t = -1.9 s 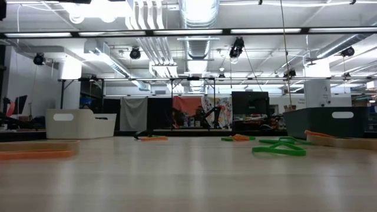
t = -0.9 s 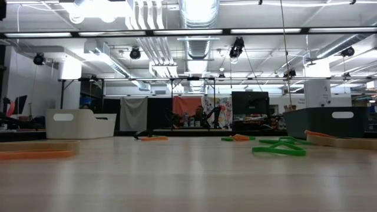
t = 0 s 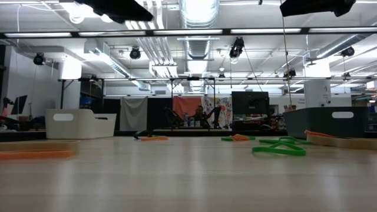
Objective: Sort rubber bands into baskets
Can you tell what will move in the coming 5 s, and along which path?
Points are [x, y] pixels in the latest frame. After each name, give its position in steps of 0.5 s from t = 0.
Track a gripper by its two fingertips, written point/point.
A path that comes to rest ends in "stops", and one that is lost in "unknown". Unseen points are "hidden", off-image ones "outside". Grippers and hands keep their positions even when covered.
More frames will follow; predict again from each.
green rubber band: [229, 139] [229, 139] [229, 139] [229, 139] [229, 139] [229, 139] [229, 139] [229, 139] [228, 139] [223, 138] [220, 138]
robot's left gripper: [152, 20]/[150, 18] [191, 67]/[191, 68] [215, 92]/[215, 92] [223, 112]/[224, 113] [228, 114]/[228, 115] [229, 113]/[230, 114] [223, 126]/[226, 130] [224, 135]/[228, 139] [225, 138]/[227, 140] [224, 136]/[224, 136] [221, 128]/[221, 128]
robot's right gripper: [281, 10]/[283, 12] [281, 10]/[283, 13] [274, 14]/[277, 16] [258, 43]/[260, 43] [253, 62]/[254, 62] [257, 69]/[258, 69] [254, 68]/[256, 68] [254, 68]/[256, 68] [254, 68]/[256, 68] [255, 69]/[256, 69] [257, 73]/[258, 73]

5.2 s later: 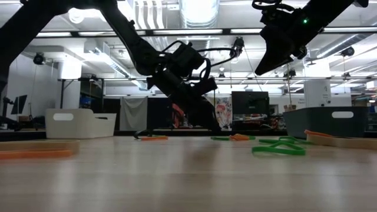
green rubber band: [220, 138] [220, 138] [220, 138] [220, 138] [218, 134] [220, 135] [224, 139] [225, 139] [224, 138] [220, 135] [222, 121]
robot's left gripper: [219, 129]/[219, 130] [217, 130]/[220, 132] [218, 129]/[222, 129] [219, 135]/[223, 135] [216, 141]/[216, 141] [217, 141]/[217, 141] [220, 129]/[220, 129] [220, 126]/[222, 127] [222, 139]/[224, 140] [220, 143]/[220, 143] [227, 113]/[227, 113]
robot's right gripper: [257, 73]/[258, 73] [257, 73]/[258, 73] [257, 73]/[258, 73] [258, 76]/[260, 76] [260, 80]/[261, 80] [260, 79]/[261, 80] [261, 82]/[262, 82] [260, 81]/[261, 81] [261, 82]/[262, 82] [261, 82]/[262, 82] [262, 89]/[263, 89]

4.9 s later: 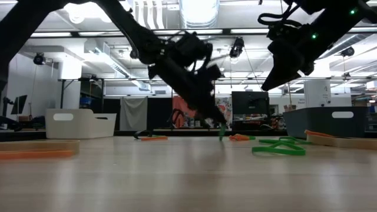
green rubber band: [222, 131] [224, 84] [225, 62] [229, 55] [234, 47] [237, 51] [247, 67] [288, 77] [303, 90] hidden hidden
robot's left gripper: [225, 122]/[225, 122] [224, 70]/[224, 70] [226, 47]/[226, 47] [232, 33]/[232, 33] [234, 29]/[234, 29] [230, 43]/[231, 38] [224, 57]/[225, 48] [225, 56]/[226, 47] [225, 56]/[226, 47] [225, 55]/[226, 46] [211, 79]/[211, 70]
robot's right gripper: [263, 88]/[264, 88] [253, 78]/[254, 78] [233, 51]/[236, 53] [230, 47]/[234, 50] [231, 46]/[232, 47] [231, 47]/[231, 47] [244, 62]/[244, 62] [290, 76]/[291, 76] [302, 90]/[302, 90] [300, 95]/[307, 91] [270, 92]/[278, 90]

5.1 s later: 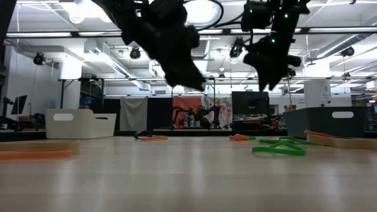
robot's left gripper: [202, 89]/[203, 82] [161, 115]/[161, 117] [154, 121]/[153, 124] [152, 124]/[152, 127] [153, 137]/[153, 140] [155, 140]/[155, 140] [159, 130]/[159, 130] [161, 116]/[161, 116] [156, 124]/[158, 126] [156, 126]/[159, 127] [155, 136]/[157, 138]
robot's right gripper: [261, 90]/[269, 88] [252, 78]/[257, 78] [267, 57]/[268, 61] [268, 48]/[268, 53] [267, 49]/[268, 54] [267, 49]/[268, 54] [267, 49]/[268, 54] [264, 51]/[265, 56] [264, 51]/[265, 56] [261, 46]/[262, 51] [259, 44]/[260, 49]

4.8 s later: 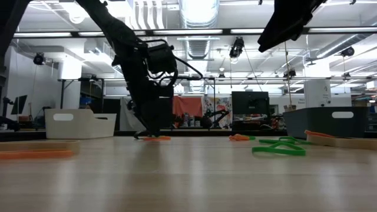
robot's left gripper: [154, 134]/[157, 136] [156, 139]/[159, 141] [157, 140]/[157, 140] [156, 134]/[156, 134] [158, 131]/[158, 131] [164, 129]/[168, 131] [162, 136]/[167, 141] [157, 139]/[161, 142] [155, 142]/[158, 144] [156, 139]/[156, 139] [149, 134]/[149, 134]

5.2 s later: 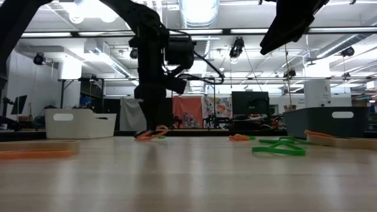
orange rubber band: [152, 134] [111, 97] [70, 60] hidden hidden hidden hidden hidden hidden hidden hidden
robot's left gripper: [152, 129]/[152, 129] [151, 105]/[151, 105] [93, 64]/[93, 64] outside outside outside [33, 17]/[33, 17] [62, 23]/[62, 23] [65, 23]/[65, 23] [64, 34]/[64, 34] [69, 28]/[69, 28]
robot's right gripper: [262, 47]/[262, 52] [265, 54]/[265, 58] [265, 54]/[265, 58] [262, 51]/[262, 56] [259, 50]/[259, 55] [255, 46]/[256, 52] [210, 28]/[212, 37] [160, 37]/[167, 44] [104, 52]/[115, 60] [69, 72]/[89, 80] [30, 109]/[58, 112]

